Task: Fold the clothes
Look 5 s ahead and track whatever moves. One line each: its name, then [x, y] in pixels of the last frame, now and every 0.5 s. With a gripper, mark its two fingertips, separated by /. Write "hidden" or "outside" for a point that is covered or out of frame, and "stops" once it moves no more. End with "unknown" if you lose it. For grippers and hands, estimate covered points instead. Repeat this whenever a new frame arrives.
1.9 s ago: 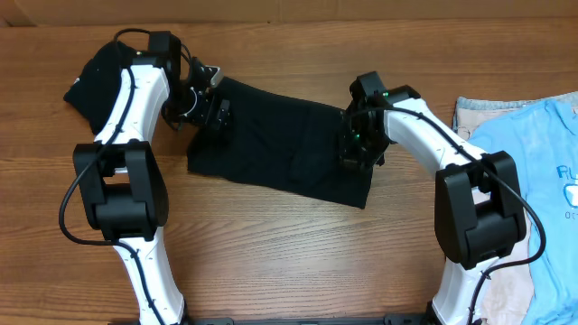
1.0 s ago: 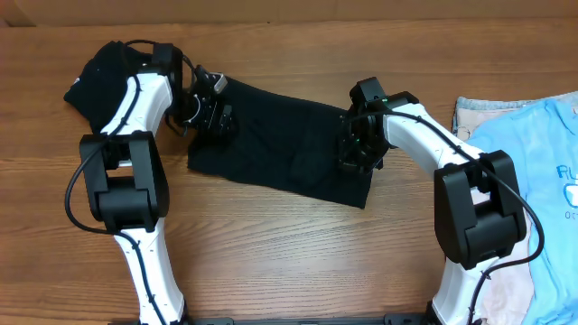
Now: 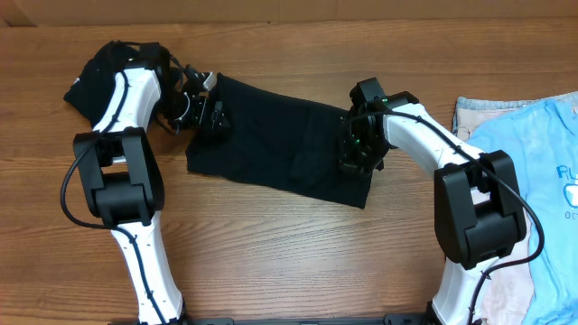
black garment with white tag: [280, 142] [280, 142] [280, 142] [278, 143] [271, 150] [248, 127] [270, 140] stops
robot's left gripper: [204, 126]/[232, 127] [181, 125]/[210, 122] [192, 127]/[220, 128] [214, 132]/[234, 134] [210, 144]/[211, 144] [221, 96]/[223, 96] [264, 136]/[276, 141] [265, 112]/[296, 124] [237, 106]/[237, 106] [309, 139]/[309, 139] [235, 103]/[236, 103]
robot's right gripper: [340, 175]/[340, 175] [340, 175]/[340, 175] [340, 175]/[340, 175] [340, 175]/[340, 175] [343, 181]/[343, 181] [360, 159]/[360, 159] [370, 159]/[370, 160] [369, 158]/[369, 158] [368, 155]/[369, 155] stops

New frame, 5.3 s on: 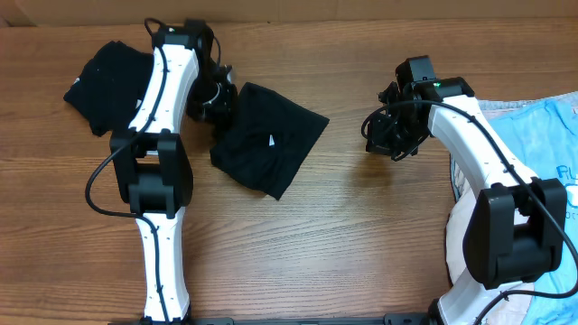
black garment with white tag: [270, 140] [283, 143] [288, 144] stops
robot's left gripper: [231, 125]/[231, 125] [319, 138]/[319, 138] [262, 96]/[263, 96] [260, 140]/[260, 140] [306, 124]/[306, 124] [248, 114]/[248, 114] [308, 150]/[308, 150] [298, 117]/[298, 117] [301, 129]/[301, 129] [324, 121]/[324, 121] [252, 127]/[254, 127]

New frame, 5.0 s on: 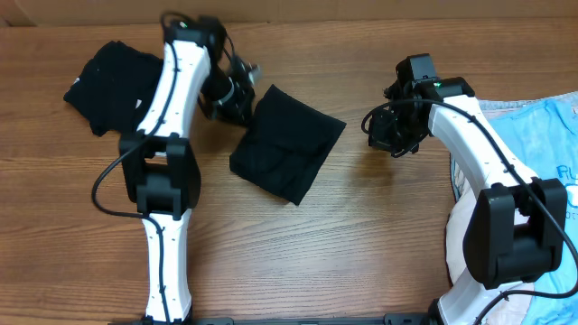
black garment with white tag: [288, 144] [288, 144] [291, 146] [298, 150] [314, 153] [331, 156] [345, 158] stops
robot's left gripper: [252, 127]/[254, 127] [319, 175]/[319, 175] [258, 126]/[267, 126] [278, 156]/[279, 156] [311, 154]/[314, 154] [293, 140]/[301, 141] [297, 146]/[308, 148] [291, 144]/[307, 148] [308, 150]/[315, 152] [311, 176]/[317, 176] [308, 177]/[320, 178]
robot's right gripper: [370, 148]/[372, 149] [371, 149]/[372, 150] [408, 137]/[410, 137] [409, 138]/[411, 139] [397, 137]/[403, 139] [355, 137]/[374, 137] [364, 101]/[366, 101] [374, 130]/[394, 131] [376, 170]/[389, 172] [375, 186]/[378, 186] [391, 151]/[407, 153]

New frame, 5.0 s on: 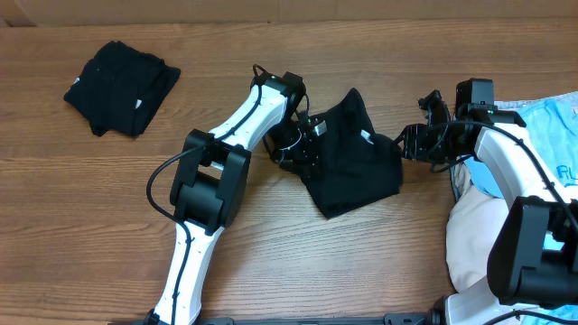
black garment with white tag: [349, 157] [347, 157] [347, 157] [345, 158] [345, 158] [349, 158] [357, 157] [325, 147] [228, 114] [117, 76] [117, 76]
robot's left gripper: [308, 177]/[320, 178] [301, 136]/[323, 139] [314, 127]/[315, 128] [295, 122]/[307, 126] [271, 120]/[297, 118] [289, 176]/[319, 171] [323, 171]/[347, 155] [310, 162]/[312, 161] [207, 70]/[209, 69] [97, 67]/[105, 58] [106, 109]/[128, 81]
robot's right gripper: [391, 151]/[407, 153] [392, 172]/[397, 173] [352, 183]/[353, 183] [364, 219]/[367, 219] [369, 161]/[374, 161] [370, 183]/[370, 183] [370, 182]/[370, 182] [366, 191]/[366, 191] [368, 163]/[370, 163] stops

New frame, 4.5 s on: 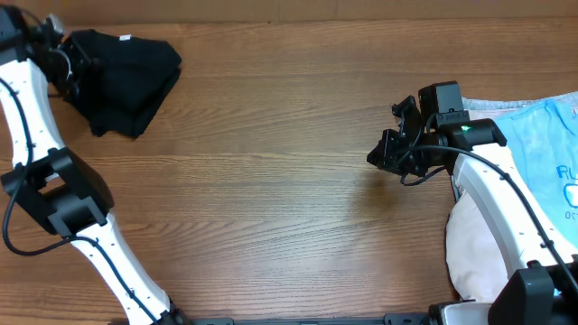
robot's left gripper: [97, 67]/[105, 58] [106, 109]/[128, 81] [82, 68]/[82, 68] [99, 45]/[115, 40] [115, 10]/[182, 45] [120, 20]/[185, 56] stops
robot's right gripper: [368, 164]/[370, 164] [369, 167]/[370, 167] [367, 157]/[370, 158] [372, 118]/[375, 118] [386, 93]/[421, 85] [385, 88]/[431, 76] [382, 111]/[427, 104] [400, 113]/[455, 91] [439, 163]/[504, 140] [405, 208]/[455, 189] [394, 207]/[440, 193]

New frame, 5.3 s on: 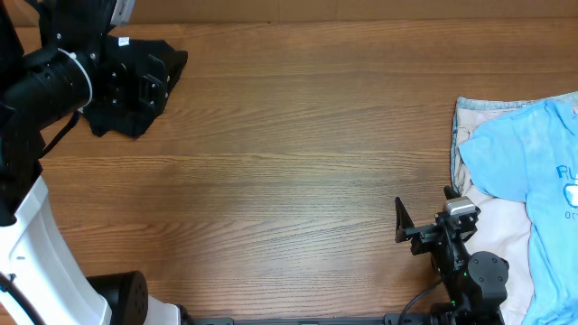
robot's left gripper: [120, 21]/[185, 56] [120, 20]/[185, 56] [120, 20]/[185, 56] outside/[170, 31] [107, 77]/[177, 104] [133, 161]/[192, 175] [151, 182]/[203, 194] [158, 185]/[208, 198] stops

